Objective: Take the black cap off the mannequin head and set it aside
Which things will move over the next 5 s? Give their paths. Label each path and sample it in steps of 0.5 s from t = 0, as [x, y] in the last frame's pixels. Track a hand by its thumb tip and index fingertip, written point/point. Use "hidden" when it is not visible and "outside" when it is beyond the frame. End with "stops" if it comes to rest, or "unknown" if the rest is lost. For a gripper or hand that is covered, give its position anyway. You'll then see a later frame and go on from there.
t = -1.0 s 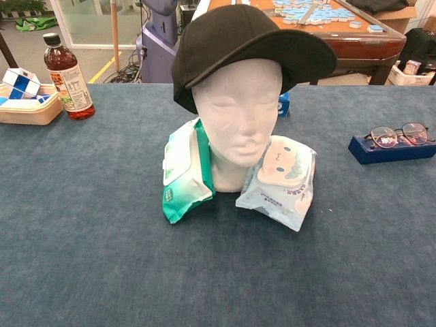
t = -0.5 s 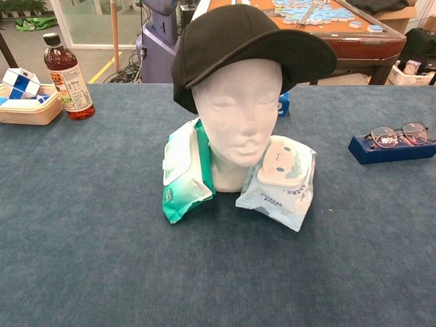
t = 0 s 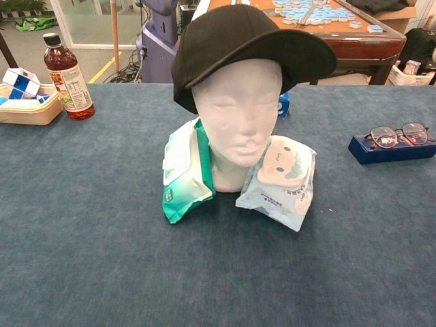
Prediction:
black baseball cap: [248, 52] [248, 52] [248, 52] [247, 52] [244, 49] [256, 34] [272, 10] [308, 3] [395, 17] [416, 59] [411, 91]
right robot hand: outside [359, 72]/[385, 0] [298, 57]/[309, 4] [263, 61]/[269, 21] [250, 39]/[270, 25] [272, 6]/[290, 4] outside outside outside outside [418, 97]/[415, 61]

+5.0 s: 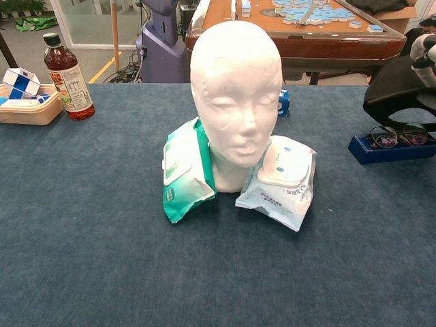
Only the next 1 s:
black baseball cap: [411, 91] [390, 112] [392, 153]
right robot hand: [418, 97]/[415, 61] [401, 141]/[372, 88] [408, 82]/[435, 24]

